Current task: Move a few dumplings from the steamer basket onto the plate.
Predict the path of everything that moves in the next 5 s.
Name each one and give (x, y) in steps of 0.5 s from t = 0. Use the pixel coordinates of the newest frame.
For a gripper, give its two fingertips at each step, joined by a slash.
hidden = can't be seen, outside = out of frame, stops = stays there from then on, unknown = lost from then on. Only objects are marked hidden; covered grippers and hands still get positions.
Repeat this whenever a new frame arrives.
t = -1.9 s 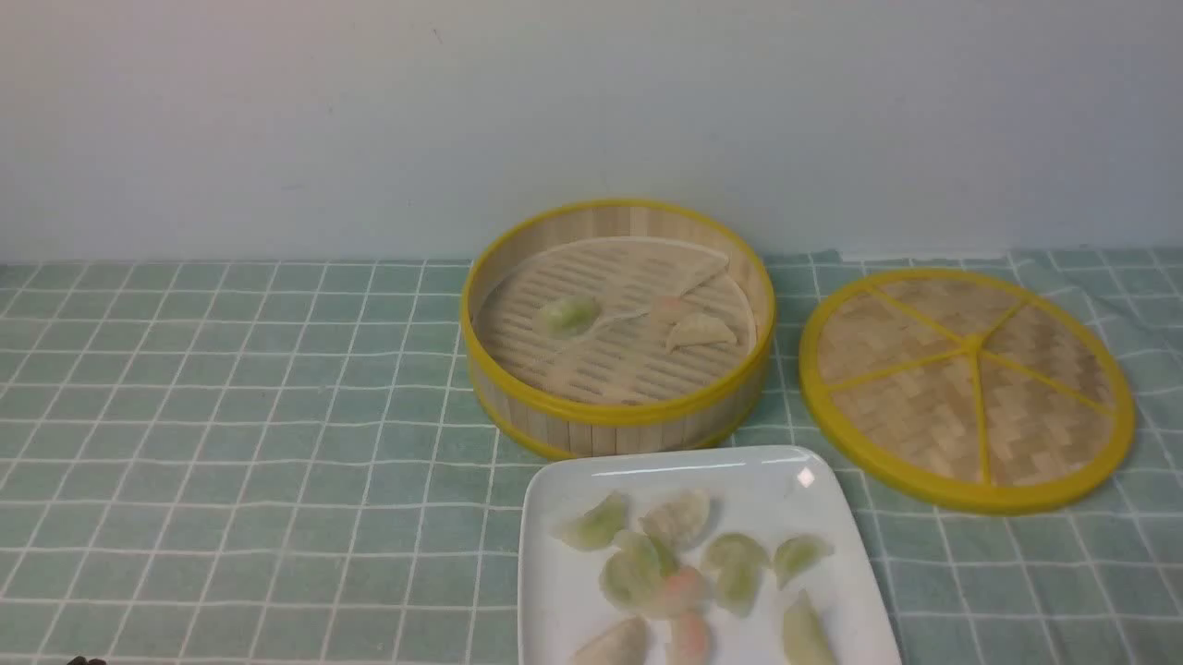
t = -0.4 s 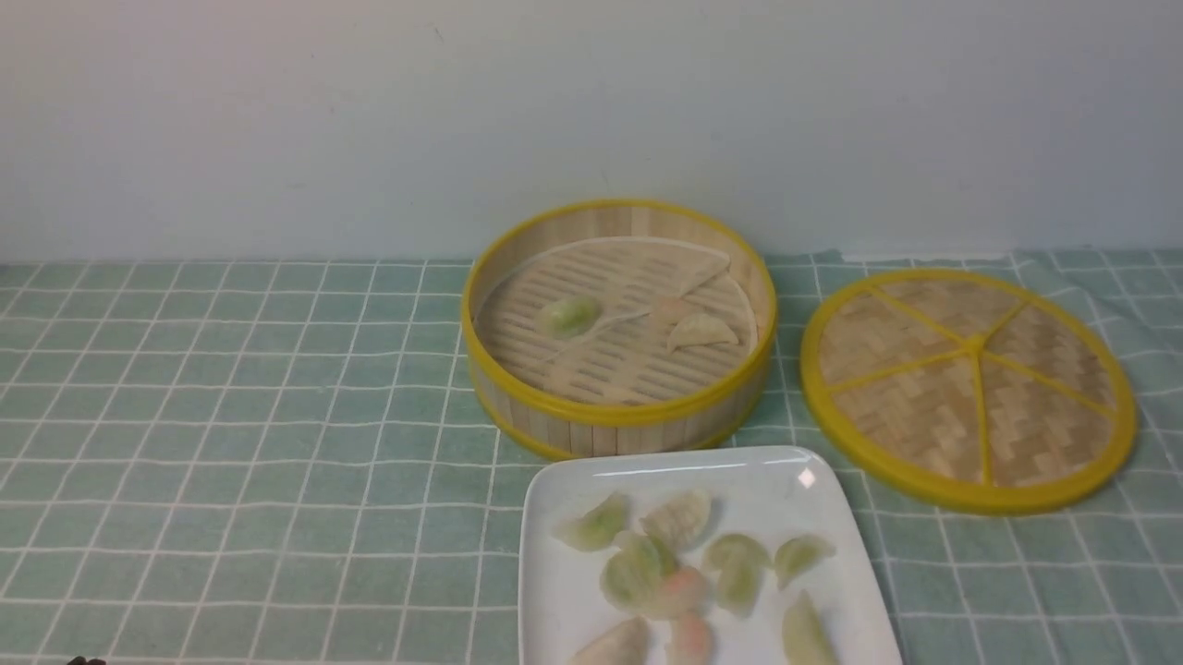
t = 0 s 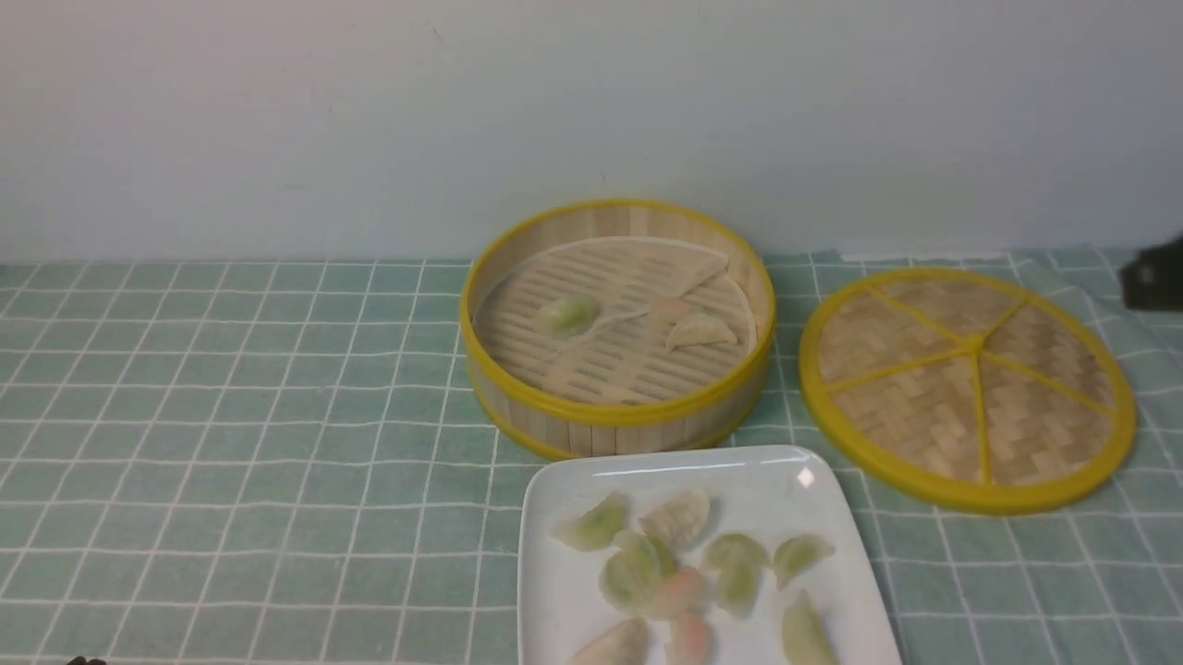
white dumpling: (701, 331) (701, 331) (701, 331) (701, 331) (701, 331) hidden (743, 629) (740, 636) stops
pink dumpling: (675, 310) (675, 310) (675, 310) hidden hidden (675, 310) (675, 310) (675, 310) hidden (678, 161) (738, 359)
robot's right gripper: (1130, 291)/(1130, 291) (740, 218)/(742, 217) (650, 287)/(673, 271) (676, 348)/(721, 313) (698, 328)/(712, 318) (751, 390)/(770, 383) (760, 648)/(797, 615) (683, 277)/(736, 238) (642, 312)/(679, 276) (652, 217)/(668, 207) (756, 429)/(776, 420)

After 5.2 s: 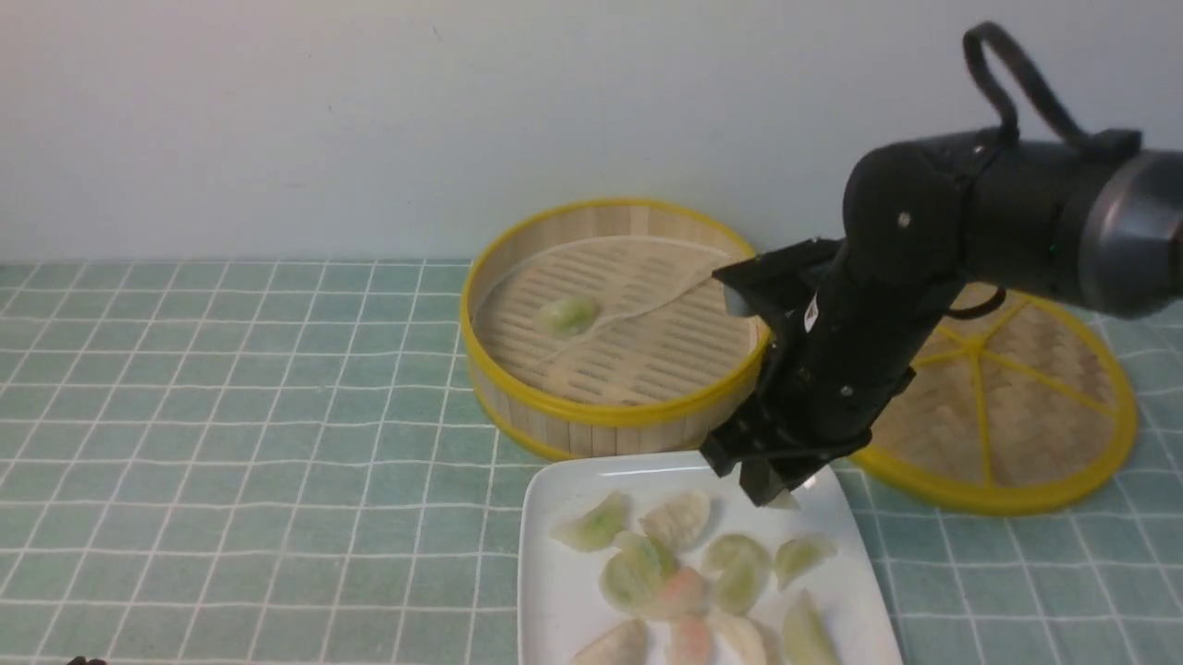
pink dumpling: (778, 491) (787, 517) stops
robot's left gripper: outside outside outside outside outside outside outside outside outside (170, 374)/(170, 374) (433, 257)/(433, 257)
robot's right gripper: (757, 490)/(780, 479) (765, 429)/(806, 410) outside outside outside outside stops

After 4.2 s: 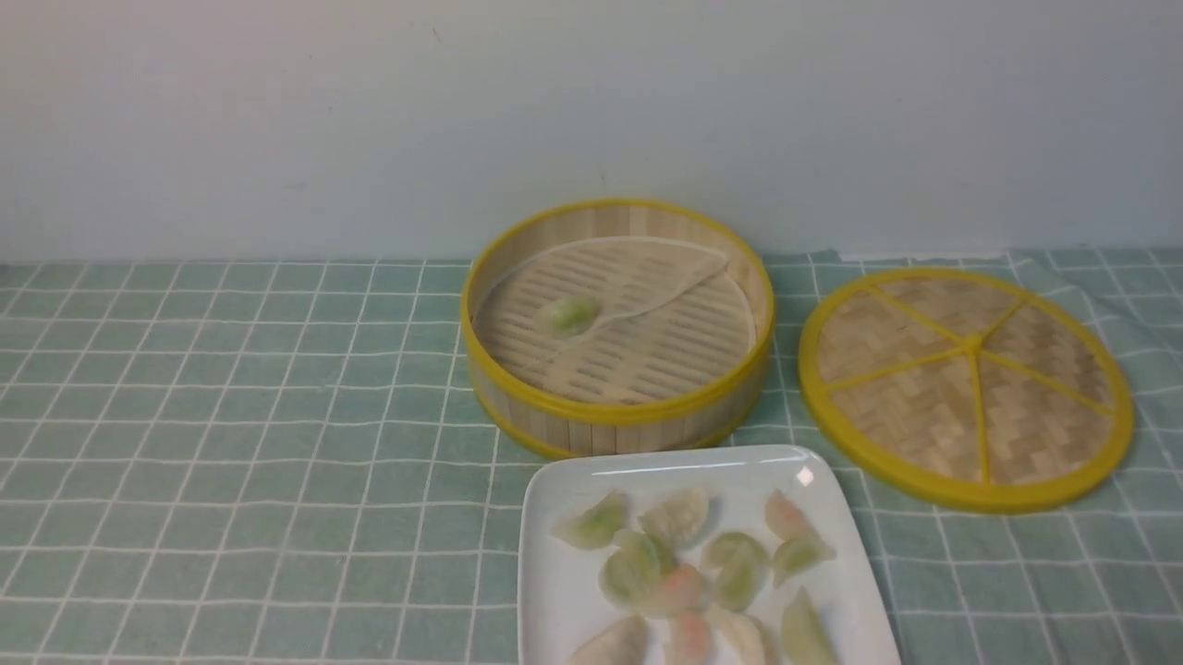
green dumpling: (569, 316) (569, 316) (569, 316) (569, 316) (577, 313) (584, 309) (599, 330) (645, 449) (673, 523) stops
robot's left gripper: outside (269, 304)/(269, 304) (498, 253)/(498, 253) (554, 280)/(579, 298) (559, 309)/(584, 328) (514, 154)/(547, 176) (618, 368)/(649, 397) (653, 534)/(684, 568) (702, 395)/(737, 420) (575, 274)/(575, 274) (238, 270)/(238, 270)

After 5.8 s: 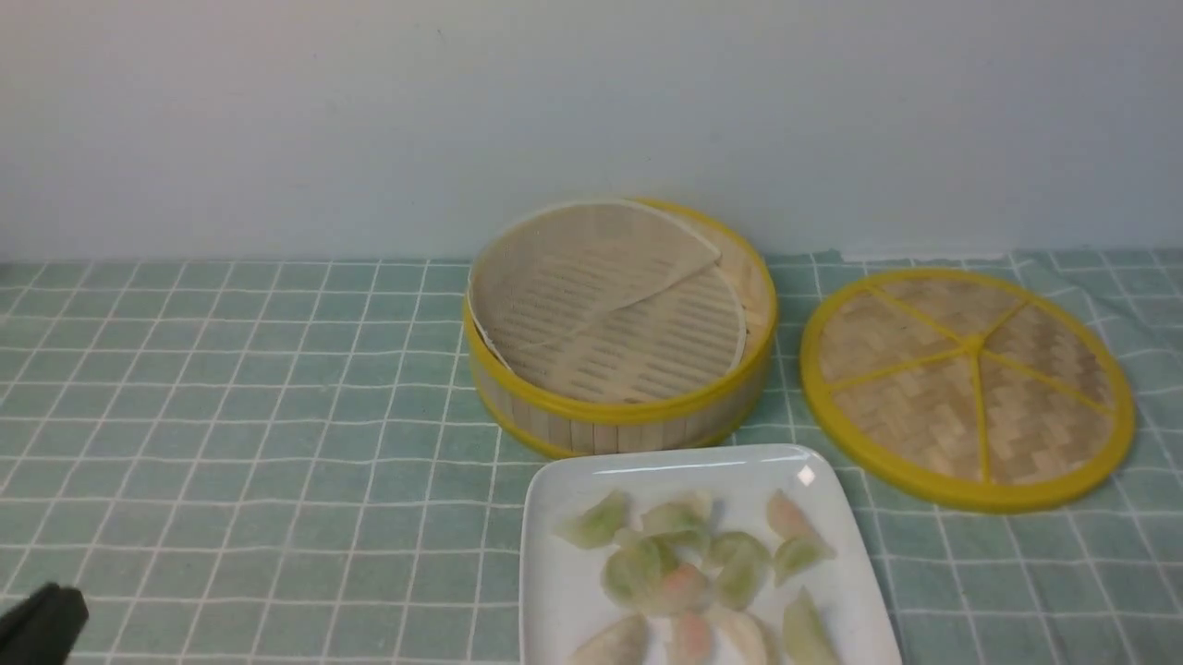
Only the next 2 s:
robot's left gripper: (77, 601)/(77, 601) outside stops

